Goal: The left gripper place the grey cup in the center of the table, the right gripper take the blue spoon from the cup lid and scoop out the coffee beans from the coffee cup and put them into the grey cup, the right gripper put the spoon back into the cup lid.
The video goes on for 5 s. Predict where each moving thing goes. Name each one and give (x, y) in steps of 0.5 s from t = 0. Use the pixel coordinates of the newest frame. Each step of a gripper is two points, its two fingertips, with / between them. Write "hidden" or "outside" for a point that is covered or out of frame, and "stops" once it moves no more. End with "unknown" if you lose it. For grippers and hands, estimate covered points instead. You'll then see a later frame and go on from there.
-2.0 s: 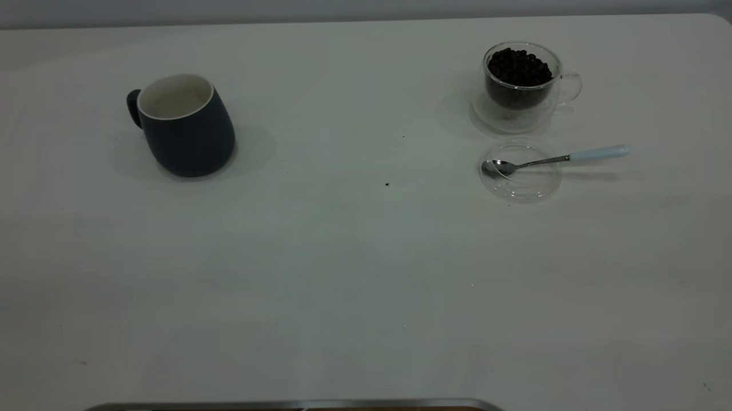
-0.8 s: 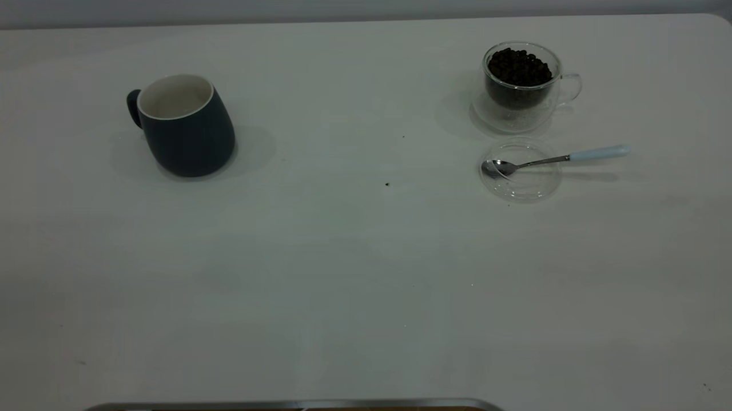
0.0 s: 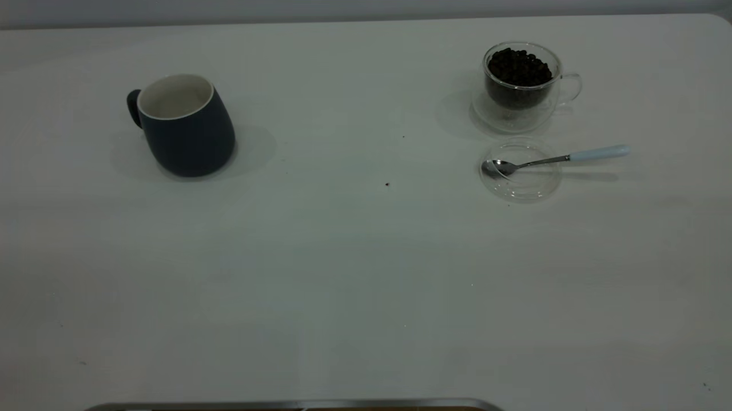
dark grey cup: (185, 126) (185, 126) (185, 126) (185, 126) (185, 126) (185, 126) (198, 122) (225, 114) (259, 115) (290, 119) (316, 124)
robot's left gripper: outside outside outside outside/(11, 59) (88, 69)/(102, 98) (112, 98)/(115, 130) (141, 109)/(143, 141) (179, 94)/(181, 128) (213, 94)/(211, 129) (255, 114)/(251, 149) (278, 116)/(277, 152)

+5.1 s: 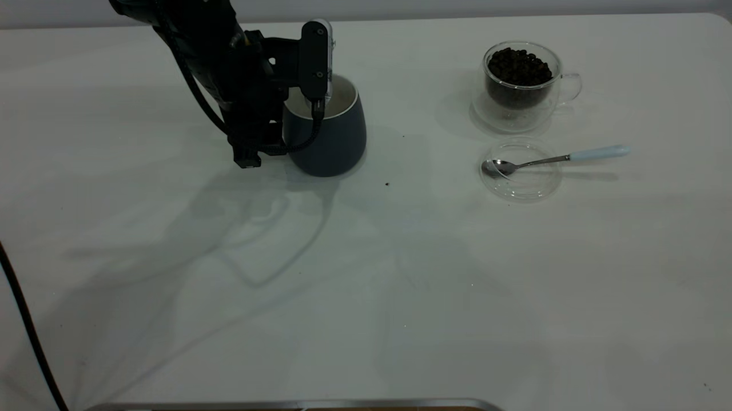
robot's left gripper: (279, 117)/(278, 152) (241, 101)/(240, 136) outside outside outside outside outside outside outside outside outside

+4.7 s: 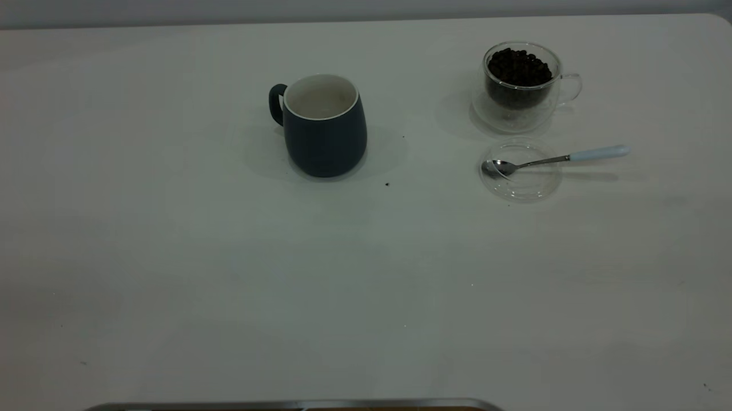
robot's right gripper: outside outside outside outside outside outside outside (666, 79)/(718, 80) (646, 125)/(684, 135) (631, 124)/(656, 142) (610, 146)/(631, 165)

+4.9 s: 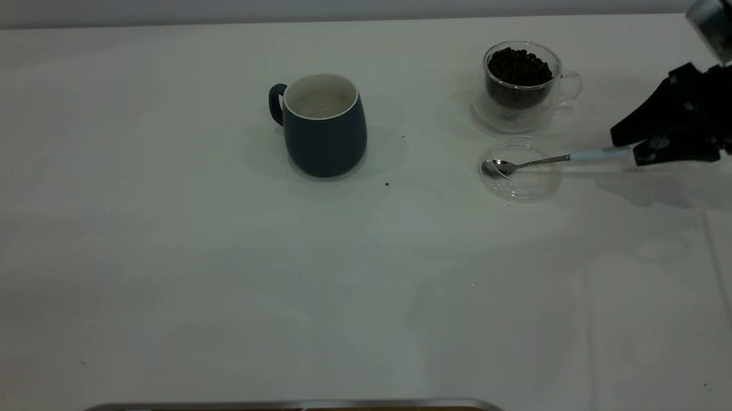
blue-handled spoon: (556, 160) (552, 160) (549, 160) (544, 159) (550, 117) (559, 64) (569, 40) (572, 54) (571, 68) (577, 67) (585, 55)
clear glass lid: (520, 170) (517, 170) (513, 169) (509, 168) (504, 164) (499, 160) stops
robot's right gripper: (615, 139)/(636, 158) (582, 145)/(601, 165) (570, 152)/(589, 172) (572, 150)/(584, 163) (576, 157)/(578, 161) (605, 88)/(607, 92) (605, 21)/(608, 27) (597, 55)/(601, 61) (594, 67)/(598, 73) (599, 64)/(602, 70) (616, 51)/(618, 58)

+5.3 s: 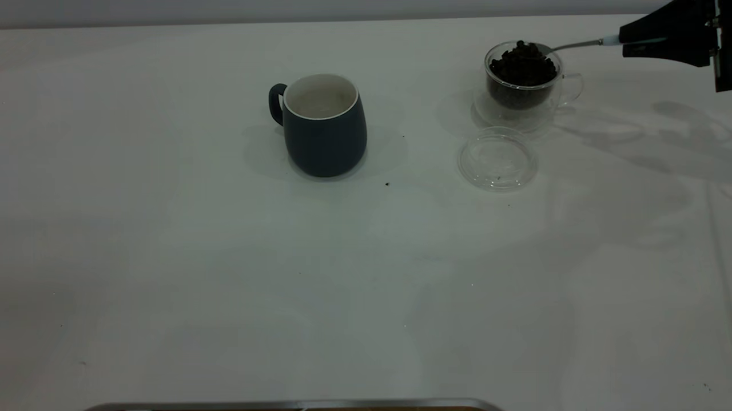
blue-handled spoon: (589, 43) (572, 20) (496, 19) (389, 36) (365, 78) (369, 70) (376, 45) (384, 20) (443, 5) (536, 62) (546, 129)
robot's right gripper: (624, 40)/(625, 47) (620, 16)/(621, 24) (521, 13)/(523, 21) (405, 32)/(407, 40) (394, 75)/(397, 83) (396, 77)/(399, 84) (400, 85)/(404, 89) (413, 59)/(417, 59) outside (598, 64)/(600, 68) (580, 130)/(584, 135)

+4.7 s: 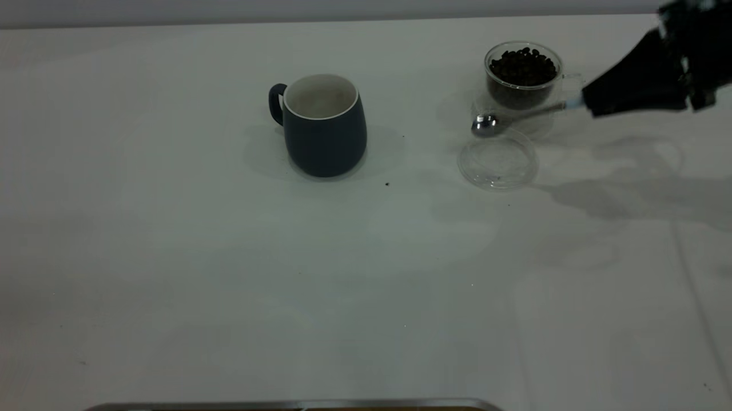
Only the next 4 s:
blue-handled spoon: (550, 110) (543, 140) (538, 147) (534, 155) stops
robot's right gripper: (589, 102)/(592, 106) (575, 135)/(578, 140) (561, 149)/(564, 155) (556, 142)/(571, 166) (559, 122)/(579, 149) (598, 84)/(629, 99) outside outside outside

